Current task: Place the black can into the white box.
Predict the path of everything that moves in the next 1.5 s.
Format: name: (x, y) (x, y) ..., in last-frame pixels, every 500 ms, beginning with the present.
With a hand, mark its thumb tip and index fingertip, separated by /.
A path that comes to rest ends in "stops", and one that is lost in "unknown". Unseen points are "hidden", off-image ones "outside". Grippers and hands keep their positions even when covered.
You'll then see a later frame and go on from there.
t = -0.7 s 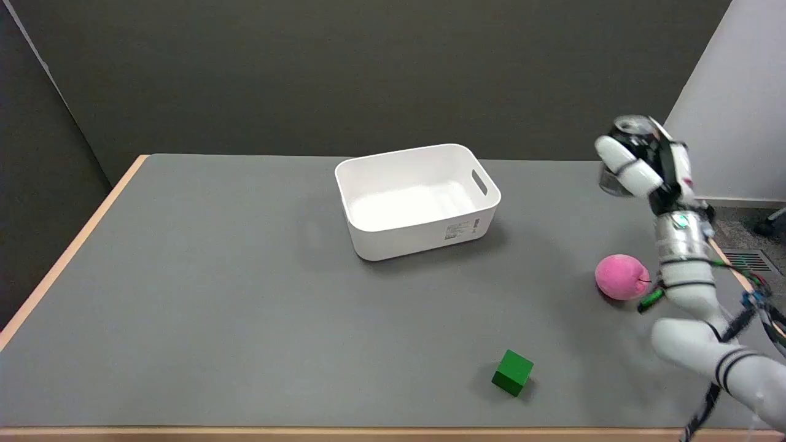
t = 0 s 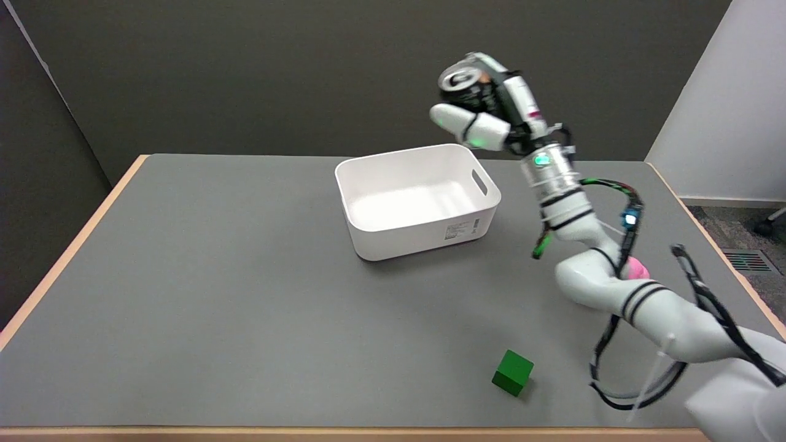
black can: (469, 102) (431, 137) (403, 170) (414, 198)
white robot hand: (435, 112)/(450, 70) (405, 146)/(416, 103) (380, 171)/(390, 126) (376, 160)/(394, 113)

